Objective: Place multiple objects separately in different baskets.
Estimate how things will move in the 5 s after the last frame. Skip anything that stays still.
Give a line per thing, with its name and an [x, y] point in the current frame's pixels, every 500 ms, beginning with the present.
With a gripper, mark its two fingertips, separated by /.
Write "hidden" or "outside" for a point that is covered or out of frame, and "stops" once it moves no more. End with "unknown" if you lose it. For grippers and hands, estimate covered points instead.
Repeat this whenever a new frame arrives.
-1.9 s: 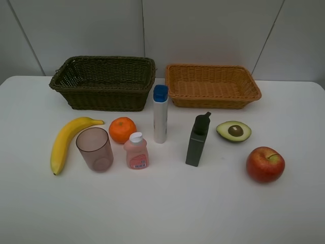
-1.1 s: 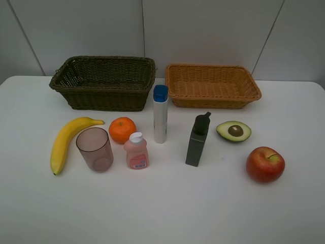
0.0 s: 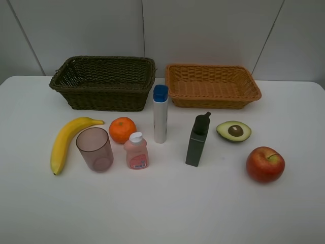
red apple: [266, 165] [266, 165] [266, 165] [266, 165] [266, 165] [266, 165] [267, 165] [267, 165] [268, 165] [264, 141] [258, 107]
black robot gripper: outside outside [295, 142]/[324, 145] [271, 147]/[313, 147] [258, 153]/[301, 152] [252, 164]/[291, 164] [247, 170]/[286, 169] [247, 171]/[286, 170] [248, 171]/[286, 170] [245, 147]/[281, 146] [240, 113]/[274, 110]

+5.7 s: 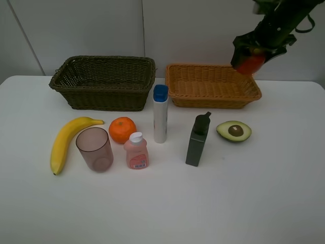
red apple: [249, 60] [235, 66] [232, 73] [231, 75] [225, 76] [219, 78] stops
black robot gripper: [234, 66]/[264, 62] [222, 72]/[248, 67] [220, 77]/[245, 73] [220, 79]/[245, 76] [217, 80]/[241, 79] [213, 81]/[237, 81] [216, 78]/[240, 77] [221, 79]/[246, 74] [229, 93]/[248, 82] [238, 123]/[246, 106] [239, 141]/[242, 121]

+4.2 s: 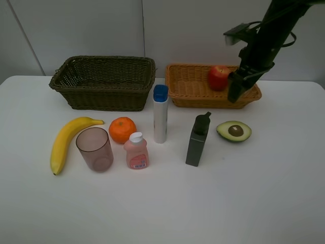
avocado half: [234, 131] [234, 131] [234, 131] [234, 131] [234, 131] [235, 133] [237, 132] [242, 113] [236, 88] [232, 75] [234, 80]
black robot gripper: [232, 101]/[247, 87] [242, 137]/[245, 118] [237, 144]/[241, 123] [233, 150]/[237, 129] [233, 150]/[237, 130] [235, 147]/[237, 131] [238, 146]/[240, 130] [244, 127]/[246, 112] [238, 101]/[240, 88] [233, 89]/[236, 76] [235, 93]/[237, 81]

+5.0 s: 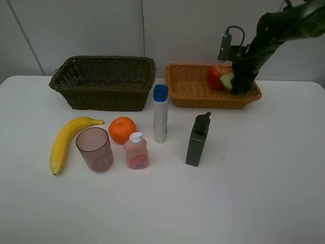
avocado half: [234, 81] [233, 80] [232, 85] [232, 91] [232, 91] [232, 91] [232, 91] hidden hidden [232, 91] [232, 91]
black robot gripper: [235, 94]/[237, 81] [233, 94]/[236, 81] [232, 95]/[236, 80] [232, 94]/[237, 77] [227, 88]/[240, 73] [216, 77]/[246, 71] [203, 75]/[247, 74] [188, 97]/[233, 97] [175, 118]/[220, 118] [174, 135]/[216, 134] [180, 141]/[210, 139]

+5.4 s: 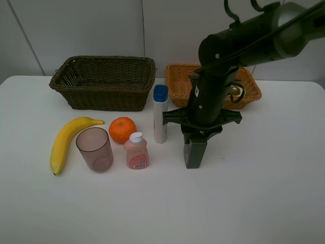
dark green pump bottle: [197, 141] [201, 135] [205, 125] [213, 75] [175, 36] [140, 34] [131, 50] [130, 59] [129, 67] [130, 75] [131, 82]
black robot gripper: [186, 143]/[206, 141] [190, 138]/[210, 135] [194, 128]/[215, 125] [200, 77]/[224, 72] [164, 34]/[183, 35] [129, 33]/[143, 37] [120, 50]/[132, 55] [119, 59]/[131, 63] [118, 67]/[129, 71] [115, 70]/[127, 75] [109, 64]/[122, 70]

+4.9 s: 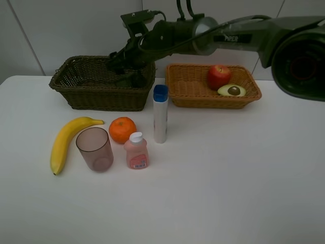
black robot gripper: [110, 67]/[123, 73] [106, 54]/[117, 61] [104, 41]/[113, 44] [143, 54]/[151, 57] [183, 67]/[189, 71] [273, 120]/[282, 128] outside outside outside outside outside

